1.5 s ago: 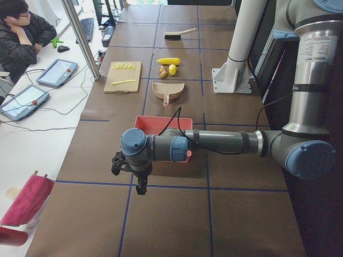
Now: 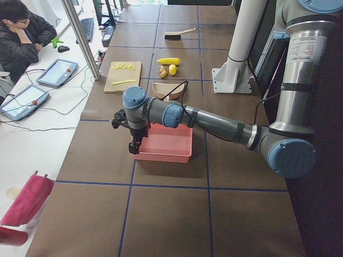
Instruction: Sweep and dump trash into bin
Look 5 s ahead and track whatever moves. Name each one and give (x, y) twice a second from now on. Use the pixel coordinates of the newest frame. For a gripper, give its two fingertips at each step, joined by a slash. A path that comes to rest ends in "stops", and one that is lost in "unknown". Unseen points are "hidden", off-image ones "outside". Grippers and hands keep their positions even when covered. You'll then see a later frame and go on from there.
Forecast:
beige hand brush with black bristles: (177, 35) (177, 35) (177, 35) (177, 35) (177, 35) (177, 34) (177, 33) (177, 31) (177, 28) stops
robot's left gripper: (137, 152)/(146, 137) (135, 142)/(144, 128) (135, 137)/(145, 124) (136, 137)/(146, 124) (136, 137)/(146, 124) (136, 138)/(146, 125) (136, 137)/(146, 125) (137, 126)/(148, 115) (144, 105)/(157, 96) (154, 93)/(167, 87) (159, 93)/(173, 91)
robot's right gripper: (171, 2)/outside (175, 11)/(176, 8) (179, 23)/(180, 19) (183, 32)/(184, 27) (186, 35)/(187, 30) (186, 36)/(187, 32) (187, 36)/(187, 34) (187, 33)/(188, 31) (187, 29)/(187, 28) stops

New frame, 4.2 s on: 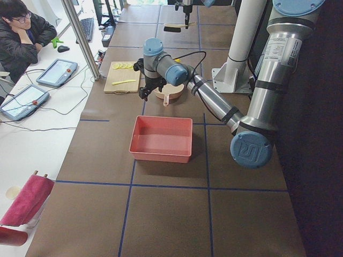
beige hand brush with black bristles: (177, 27) (176, 27) (176, 28) (175, 29) (174, 29) (173, 29) (173, 30) (173, 30) (173, 31) (174, 32) (175, 34)
robot's left gripper: (148, 99)/(161, 91) (155, 93)/(169, 89) (160, 93)/(174, 92) (163, 94)/(177, 93) (163, 94)/(176, 93) (160, 95)/(174, 95) (159, 98)/(172, 98) (161, 101)/(174, 100) (160, 103)/(172, 103) (162, 106)/(166, 106) (162, 105)/(167, 105)

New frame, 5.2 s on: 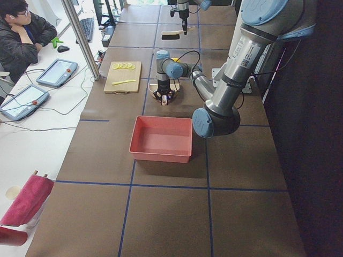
beige hand brush with black bristles: (175, 34) (174, 38) (174, 41) (173, 47) (172, 52) (172, 56) (173, 60) (172, 66) (171, 70) (170, 72) (169, 74)
yellow corn cob: (169, 61) (169, 61) (169, 61) (169, 61) (169, 63) (168, 66) (168, 69) (165, 75) (164, 79) (165, 81) (166, 82)
robot's left gripper: (163, 105)/(167, 105) (163, 102)/(168, 102) (164, 101)/(169, 101) (165, 101)/(170, 100) (165, 100)/(170, 100) stops
robot's right gripper: (186, 34)/(186, 33) (186, 38)/(186, 36) (185, 43)/(185, 41) (183, 48)/(183, 46) (181, 52)/(181, 50) (182, 58)/(182, 56) (182, 62)/(182, 60) (181, 67)/(181, 65) (180, 71)/(180, 69) (180, 73)/(180, 71) (181, 75)/(181, 73)

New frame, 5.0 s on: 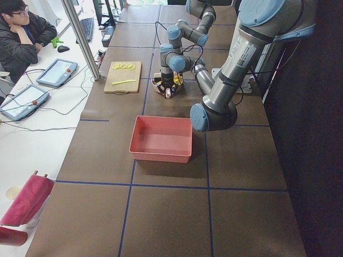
beige hand brush with black bristles: (169, 74) (167, 72) (164, 69) (162, 66) (161, 61) (160, 55) (160, 52) (161, 51) (162, 46) (164, 42) (165, 38)
beige dustpan: (167, 86) (167, 86) (167, 87) (168, 86) (169, 85) (171, 84) (171, 83) (172, 82) (169, 77) (167, 73) (165, 70)
yellow corn cob: (166, 82) (166, 83) (166, 83) (167, 83) (169, 82) (171, 82) hidden hidden hidden (163, 69) (163, 67)
yellow toy potato: (177, 80) (177, 82) (177, 83) (178, 84) (179, 83) (181, 81) hidden hidden hidden (176, 61) hidden
robot's left gripper: (166, 98)/(171, 98) (166, 98)/(171, 98) (166, 98)/(170, 98) (167, 100)/(171, 100) (170, 99)/(174, 99) (172, 97)/(176, 96) (173, 94)/(177, 93) (173, 93)/(178, 92) (172, 92)/(176, 91) (168, 87)/(172, 86) (169, 80)/(174, 79)
robot's right gripper: (181, 75)/(181, 73) (178, 72)/(178, 70) (177, 71)/(177, 69) (174, 66)/(174, 64) (172, 59)/(173, 57) (171, 56)/(172, 54) (173, 52)/(173, 50) (173, 52)/(173, 50) (173, 50)/(174, 49) (176, 44)/(176, 43) (176, 40)/(177, 38)

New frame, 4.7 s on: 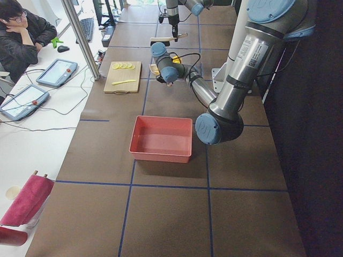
beige hand brush with black bristles: (165, 40) (166, 36) (167, 32) (172, 27) (173, 25) (173, 24) stops
beige dustpan: (166, 71) (164, 69) (162, 68) (160, 74) (156, 89) (153, 105) (149, 121) (149, 130) (149, 137) (150, 140) (153, 139)
yellow corn cob: (163, 69) (162, 66) (161, 64) (160, 70) (155, 86) (150, 103) (145, 120) (144, 127) (144, 132) (144, 136) (145, 138)
yellow toy potato: (176, 61) hidden hidden (173, 69) (170, 85) (167, 102) (164, 119) (164, 125) (165, 129) (167, 131) (170, 132)
robot's left gripper: (168, 83)/(173, 82) (170, 77)/(175, 75) (169, 81)/(174, 79) (165, 88)/(171, 87) (163, 102)/(169, 101) (156, 120)/(162, 119) (149, 139)/(156, 139) (150, 148)/(157, 148) (147, 156)/(155, 156) (147, 159)/(155, 159) (151, 157)/(159, 158)
robot's right gripper: (176, 41)/(177, 40) (176, 39)/(177, 37) (178, 35)/(178, 33) (183, 28)/(183, 27) (186, 26)/(186, 24) stops

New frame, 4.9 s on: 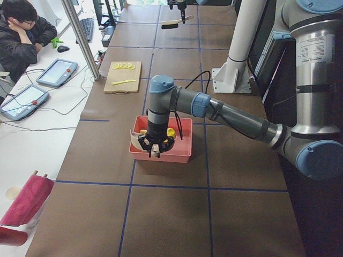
beige hand brush with black bristles: (174, 23) (174, 23) (174, 24) (174, 25) (174, 26) (174, 28) (175, 31) (176, 33) (177, 35) stops
beige dustpan: (152, 141) (154, 133) (156, 124) (158, 115) (160, 103) (162, 91) (166, 89) (170, 88) (175, 87) (172, 87) (169, 87)
brown ginger root: (148, 133) (151, 134) (154, 134) stops
robot's left gripper: (151, 157)/(158, 157) (151, 158)/(158, 159) (153, 151)/(160, 152) (156, 132)/(163, 131) (159, 115)/(165, 114) (167, 106)/(173, 105) (173, 102)/(178, 101) (176, 100)/(181, 98) (179, 100)/(184, 98) (182, 97)/(187, 96) (173, 96)/(178, 96)
robot's right gripper: (185, 24)/(185, 22) (185, 24)/(185, 22) (185, 24)/(185, 22) (184, 25)/(184, 24) (183, 29)/(183, 28) (184, 30)/(184, 29) (185, 32)/(186, 31) (186, 34)/(186, 31) (185, 34)/(186, 28) (183, 30)/(184, 26) (180, 27)/(181, 23)

